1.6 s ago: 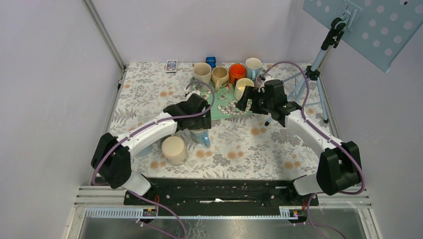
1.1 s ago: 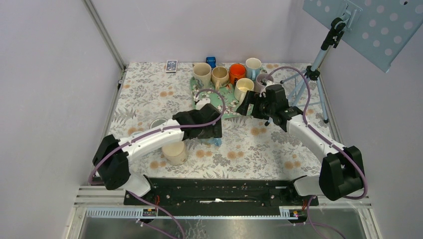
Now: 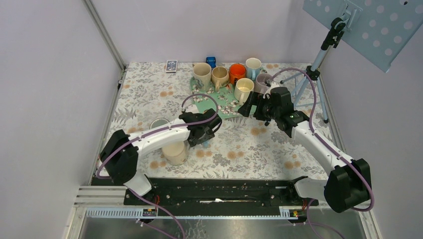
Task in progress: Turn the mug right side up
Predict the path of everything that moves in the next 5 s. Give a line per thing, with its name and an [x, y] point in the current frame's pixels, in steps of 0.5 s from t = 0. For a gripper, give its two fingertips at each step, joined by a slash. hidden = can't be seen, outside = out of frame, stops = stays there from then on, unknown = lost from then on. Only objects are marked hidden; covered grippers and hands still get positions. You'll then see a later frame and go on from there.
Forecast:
blue patterned mug with yellow interior: [204, 137] [204, 137] [204, 137] [204, 137] [205, 137] [209, 133] [213, 123] [219, 112] [225, 105] [228, 103] [228, 102]
robot's left gripper: [196, 142]/[208, 137] [199, 138]/[210, 136] [200, 139]/[210, 138] [203, 138]/[207, 138] [203, 137]/[206, 137] [204, 135]/[208, 135] [206, 128]/[209, 127] [215, 116]/[218, 114] [221, 113]/[223, 110] [224, 112]/[226, 109] [225, 113]/[226, 110]
robot's right gripper: [239, 110]/[254, 113] [238, 112]/[253, 115] [239, 110]/[254, 115] [239, 110]/[253, 115] [239, 110]/[253, 115] [238, 110]/[251, 114] [234, 116]/[245, 121] [225, 120]/[232, 126] [223, 117]/[226, 125] [224, 113]/[222, 120] [223, 114]/[223, 117]

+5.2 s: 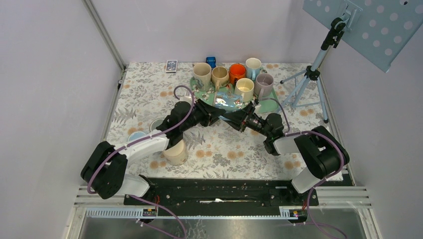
blue patterned mug with yellow interior: [228, 102] [227, 101] [228, 100] [228, 96] [226, 93] [224, 94] [222, 102] [222, 102] [222, 103] [224, 103] [226, 99]
robot's left gripper: [224, 113]/[226, 111] [223, 115]/[226, 110] [219, 119]/[226, 110] [209, 117]/[220, 110] [197, 115]/[211, 109] [192, 115]/[207, 109] [191, 114]/[205, 109] stops
robot's right gripper: [223, 114]/[222, 117] [222, 115]/[222, 117] [222, 116]/[223, 118] [224, 114]/[226, 116] [223, 106]/[226, 108] [226, 102]/[229, 103] [220, 101]/[224, 101] [221, 105]/[224, 104] [222, 102]/[225, 102] [223, 114]/[226, 113] [225, 113]/[228, 112]

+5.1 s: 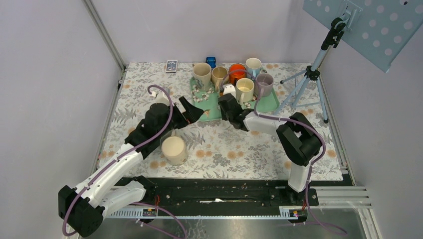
blue patterned mug with yellow interior: [226, 98] [227, 93] [227, 91] stops
cream floral mug with green interior: [174, 150] [174, 150] [174, 150] [174, 150] [174, 150] [174, 150] [175, 150] [181, 150] [190, 149] stops
robot's left gripper: [188, 116]/[203, 110] [188, 117]/[203, 111] [189, 118]/[203, 111] [189, 119]/[203, 112] [178, 126]/[194, 118] [161, 142]/[177, 130] [160, 144]/[177, 133] [170, 141]/[188, 133] [188, 135]/[207, 135] [195, 135]/[212, 142] [199, 138]/[205, 141]
robot's right gripper: [225, 112]/[228, 111] [226, 105]/[229, 104] [225, 103]/[229, 102] [226, 105]/[231, 103] [224, 103]/[239, 101] [222, 106]/[239, 104] [220, 110]/[236, 108] [220, 111]/[236, 109] [225, 112]/[242, 110] [230, 114]/[247, 113] [231, 114]/[248, 113]

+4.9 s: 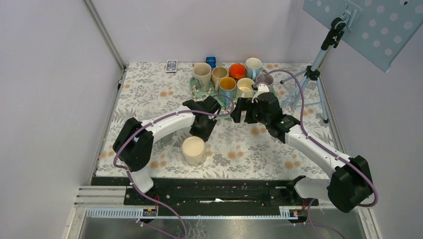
cream floral mug with green interior: [194, 150] [194, 151] [196, 147] [200, 143] [203, 139] [206, 134] [208, 132] [211, 131] stops
robot's left gripper: [198, 138]/[205, 141] [200, 139]/[203, 140] [202, 134]/[205, 135] [204, 128]/[207, 129] [203, 124]/[206, 125] [204, 121]/[206, 123] [209, 117]/[211, 118] [210, 113]/[211, 114] [210, 110]/[212, 111] [209, 111]/[211, 111] [205, 108]/[210, 108]
robot's right gripper: [231, 114]/[248, 113] [231, 115]/[248, 114] [229, 120]/[244, 119] [225, 119]/[239, 119] [219, 120]/[230, 115] [216, 119]/[220, 111] [214, 119]/[214, 112] [214, 115]/[213, 112] stops

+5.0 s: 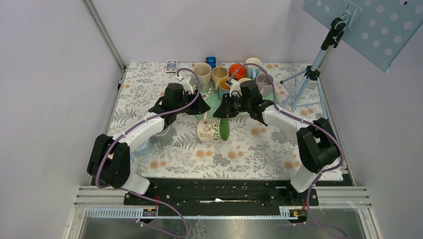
cream floral mug with green interior: [213, 129] [215, 124] [214, 116] [214, 107] [214, 105] [213, 104] [211, 102] [209, 99] stops
robot's left gripper: [204, 108]/[210, 107] [192, 106]/[206, 105] [178, 111]/[195, 107] [178, 118]/[195, 115] [180, 121]/[197, 118] [181, 122]/[197, 118] [180, 122]/[197, 119] [181, 123]/[197, 120] [184, 115]/[200, 109] [186, 106]/[201, 99] [185, 99]/[195, 89]
robot's right gripper: [214, 115]/[215, 115] [215, 110]/[217, 110] [211, 98]/[213, 98] [210, 95]/[212, 95] [210, 94]/[212, 93] [209, 93]/[211, 92] [209, 92]/[212, 92] [207, 85]/[209, 85] stops

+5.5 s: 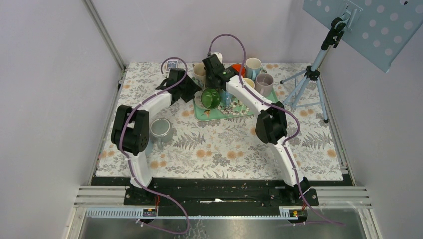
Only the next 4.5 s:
cream floral mug with green interior: [210, 99] [210, 100] [211, 104] [210, 105] [210, 104] [210, 104] [208, 101] [206, 98] [204, 94] [204, 92]
robot's left gripper: [195, 96]/[201, 89] [197, 95]/[202, 89] [199, 102]/[205, 96] [194, 102]/[201, 95] [189, 97]/[199, 90] [194, 118]/[206, 112] [209, 122]/[222, 117] [205, 115]/[217, 109] [193, 112]/[204, 106] [191, 109]/[201, 103]
robot's right gripper: [208, 86]/[211, 86] [208, 86]/[211, 86] [208, 91]/[213, 91] [204, 91]/[216, 91] [204, 90]/[220, 88] [218, 91]/[236, 90] [230, 91]/[250, 92] [230, 94]/[250, 94] stops

